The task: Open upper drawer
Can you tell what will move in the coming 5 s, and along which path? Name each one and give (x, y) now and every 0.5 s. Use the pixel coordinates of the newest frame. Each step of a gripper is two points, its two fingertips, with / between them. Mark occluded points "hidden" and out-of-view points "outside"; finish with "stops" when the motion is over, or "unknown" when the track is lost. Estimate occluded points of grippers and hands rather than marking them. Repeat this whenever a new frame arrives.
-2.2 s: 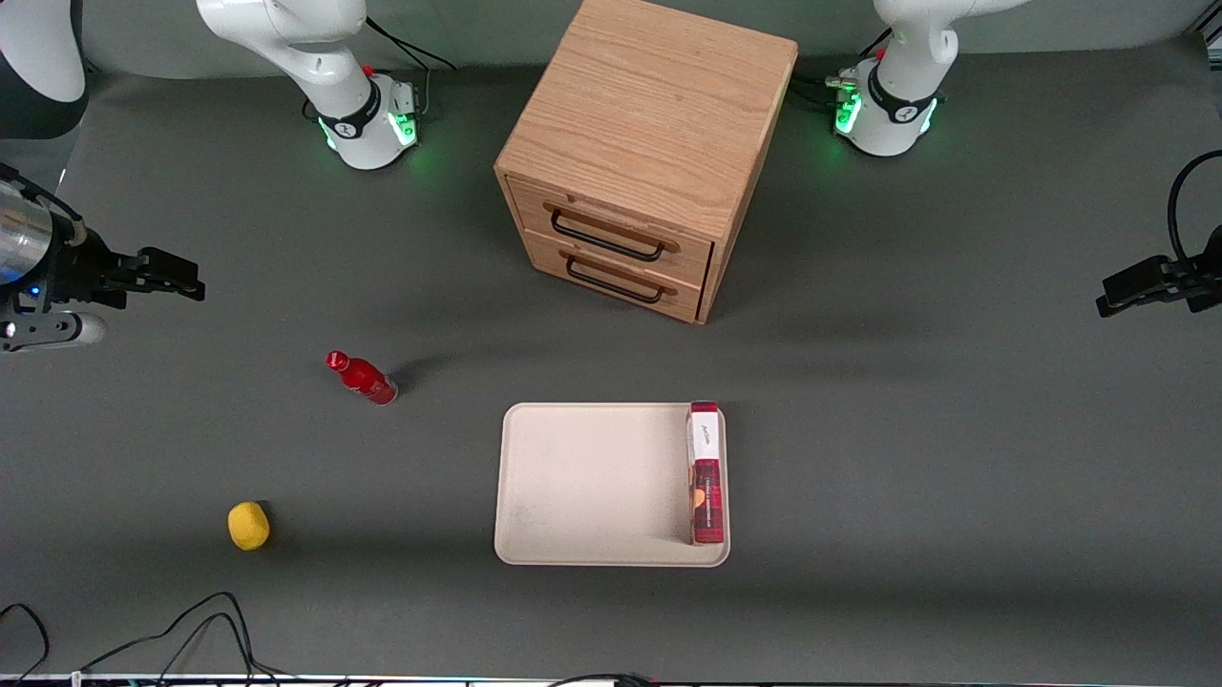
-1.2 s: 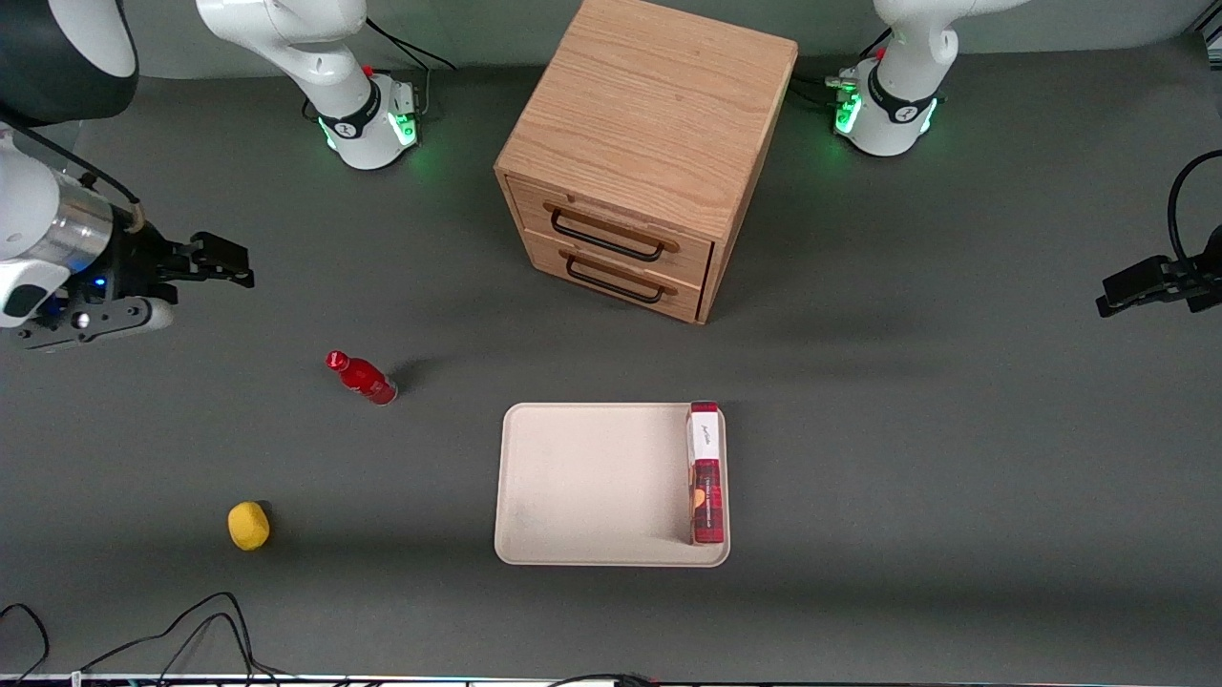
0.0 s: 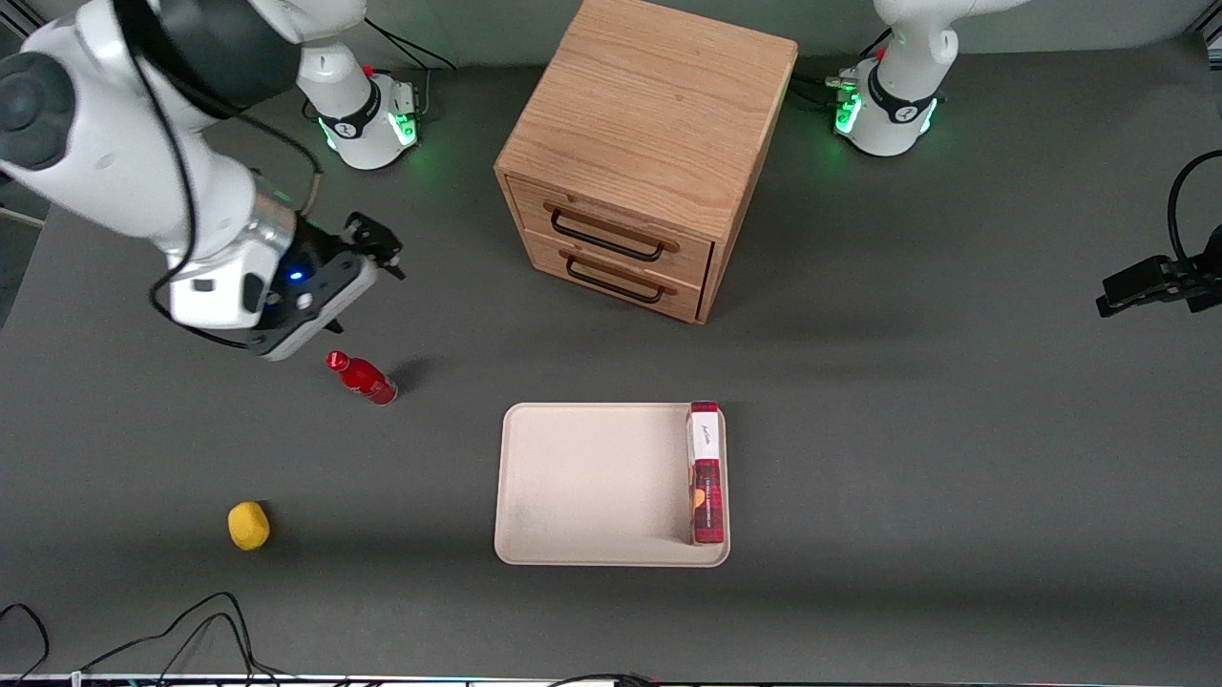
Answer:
gripper: (342, 325)/(399, 276) (432, 335)/(474, 275) (516, 313)/(546, 252) (559, 307)/(583, 247) (565, 307)/(588, 249) (580, 297)/(602, 240) (584, 297)/(607, 241) (588, 299)/(611, 243) (591, 302)/(614, 248) (586, 312)/(610, 257) (584, 319)/(610, 264)

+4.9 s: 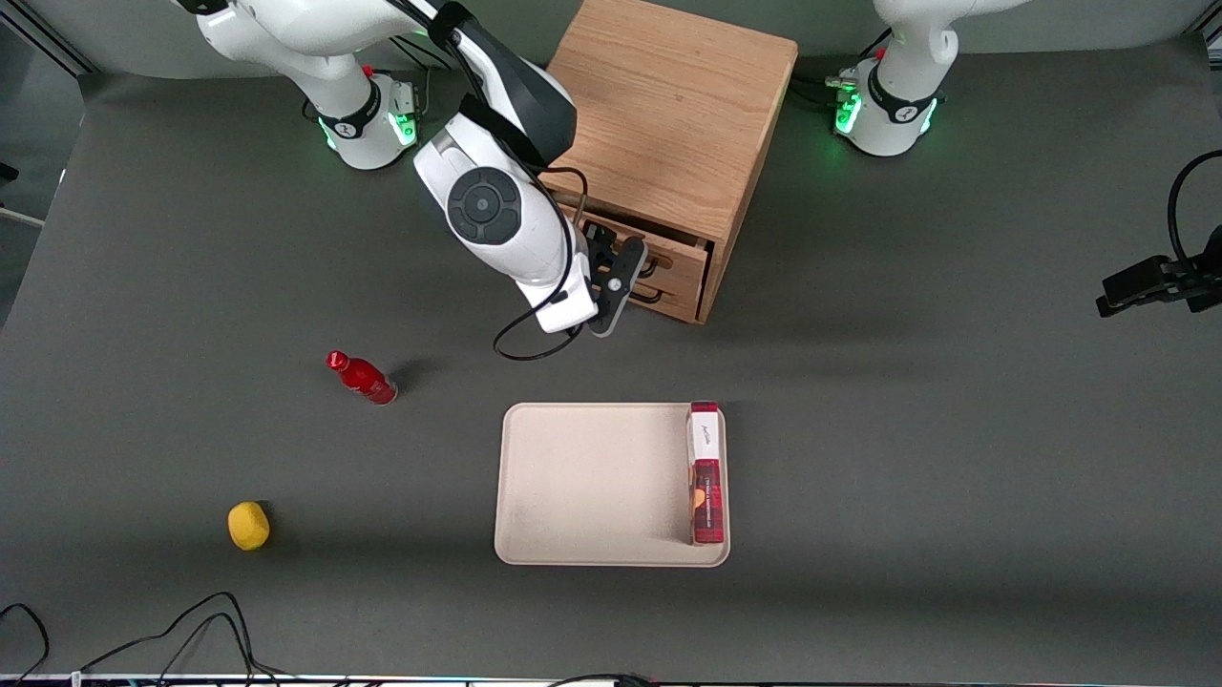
wooden upper drawer with black handle: (634, 174) (630, 184) (625, 195) (621, 204) (616, 214) (611, 225) (607, 236) (601, 250) (596, 263) (592, 274) (587, 284)
gripper: (585, 317)/(610, 263) (581, 329)/(607, 274) (576, 337)/(600, 283) (569, 348)/(592, 293) (568, 359)/(592, 303) (559, 374)/(584, 319) (553, 386)/(578, 331) (539, 403)/(567, 349) (532, 413)/(561, 358) (511, 421)/(541, 366) (504, 434)/(536, 379)

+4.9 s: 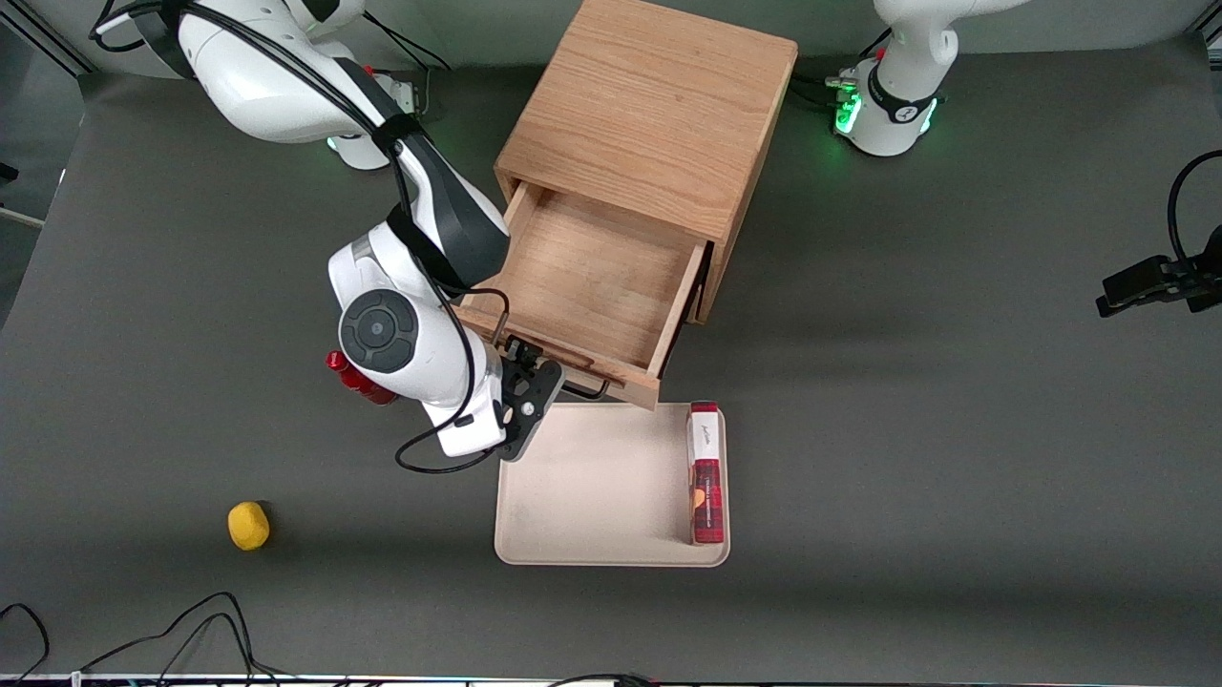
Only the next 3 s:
gripper: (504, 432)/(536, 377) (505, 442)/(537, 387) (505, 451)/(538, 395) (496, 457)/(530, 400) (470, 447)/(507, 389) (405, 394)/(456, 341) (321, 320)/(382, 280)

